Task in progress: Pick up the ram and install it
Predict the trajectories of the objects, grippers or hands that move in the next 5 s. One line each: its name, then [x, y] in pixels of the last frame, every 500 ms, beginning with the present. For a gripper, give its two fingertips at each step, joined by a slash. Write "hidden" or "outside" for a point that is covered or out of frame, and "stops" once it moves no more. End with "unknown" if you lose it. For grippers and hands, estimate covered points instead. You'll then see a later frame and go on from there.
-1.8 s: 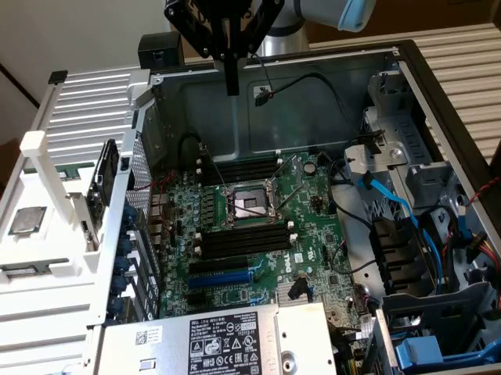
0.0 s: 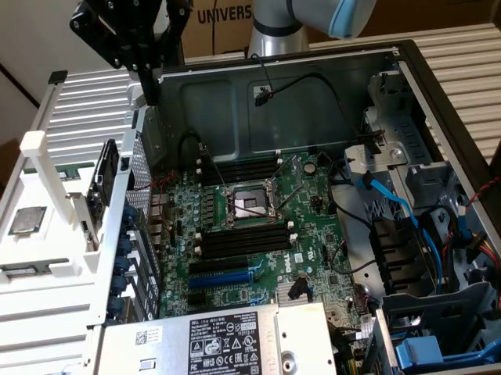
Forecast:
black robot gripper: [149, 105]/[156, 105] [113, 110]/[119, 109] [89, 113]/[96, 112] [70, 116]/[77, 115] [52, 124]/[59, 123] [34, 133]/[41, 132] [15, 142]/[22, 141] [6, 148]/[12, 147] [4, 152]/[8, 151] [1, 157]/[3, 155] [0, 159]/[2, 157]

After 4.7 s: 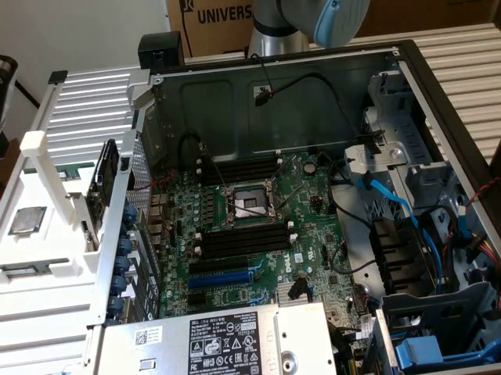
black robot gripper: [0, 159]/[2, 157] [0, 159]/[2, 157] [0, 159]/[1, 157] [0, 160]/[1, 158] [0, 166]/[2, 163] [0, 172]/[3, 169] [1, 177]/[5, 174] [2, 181]/[7, 177] [4, 183]/[9, 180] [5, 186]/[11, 183] [6, 187]/[12, 184]

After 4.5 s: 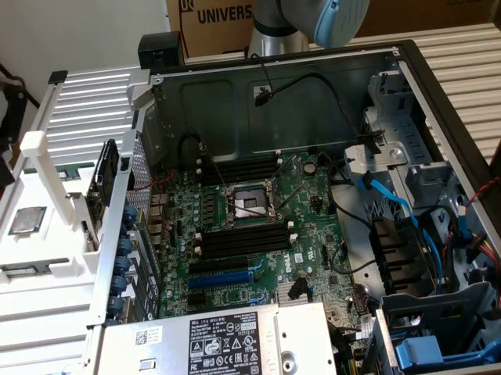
black robot gripper: [5, 186]/[11, 183] [6, 187]/[12, 184] [7, 189]/[13, 185] [8, 190]/[14, 186] [9, 192]/[15, 187] [10, 193]/[15, 188] [11, 194]/[17, 189] [13, 197]/[18, 192] [14, 200]/[20, 194] [15, 203]/[20, 197] [14, 210]/[19, 204]

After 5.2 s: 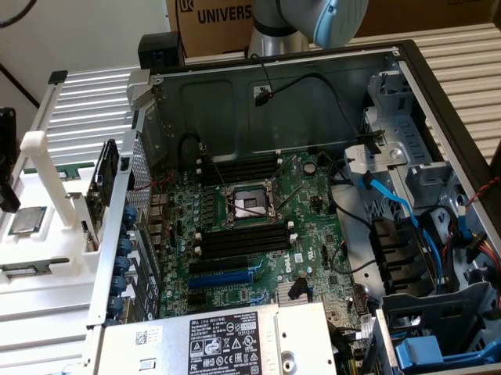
black robot gripper: [13, 213]/[18, 207] [14, 220]/[18, 214] [15, 227]/[19, 221] [17, 234]/[21, 227] [25, 239]/[28, 232] [30, 245]/[33, 238] [32, 248]/[35, 240] [31, 251]/[35, 241] [30, 253]/[35, 243] [29, 256]/[35, 244] [29, 259]/[34, 246]

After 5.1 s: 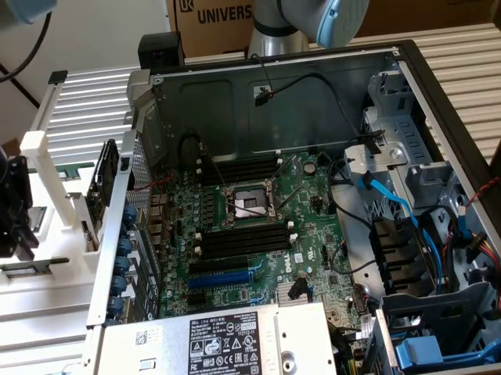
black robot gripper: [29, 260]/[34, 247] [27, 264]/[33, 249] [27, 267]/[33, 252] [28, 269]/[34, 254] [30, 270]/[35, 256] [31, 271]/[37, 258] [33, 272]/[38, 259] [35, 273]/[40, 260] [37, 274]/[41, 261] [37, 272]/[40, 264] [36, 270]/[39, 264]

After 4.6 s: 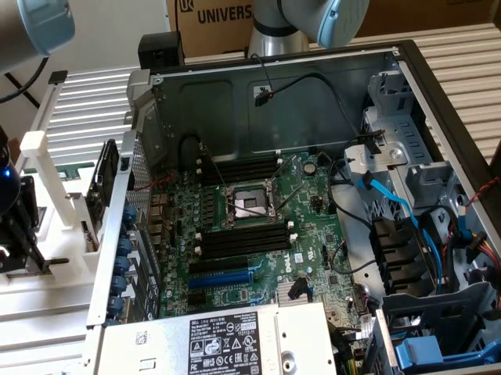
green RAM stick: [34, 267] [33, 266] [30, 261] [24, 250] [18, 239] [12, 229] [5, 217] [1, 210] [0, 203] [0, 185] [5, 170]
black robot gripper: [37, 271]/[39, 265] [36, 270]/[39, 264] [33, 265]/[36, 259] [26, 254]/[29, 247] [19, 242]/[22, 236] [12, 231]/[15, 225] [4, 219]/[7, 212] [0, 211]/[2, 205] [0, 205]/[0, 198] [0, 185]/[0, 179] [5, 170]/[7, 164]

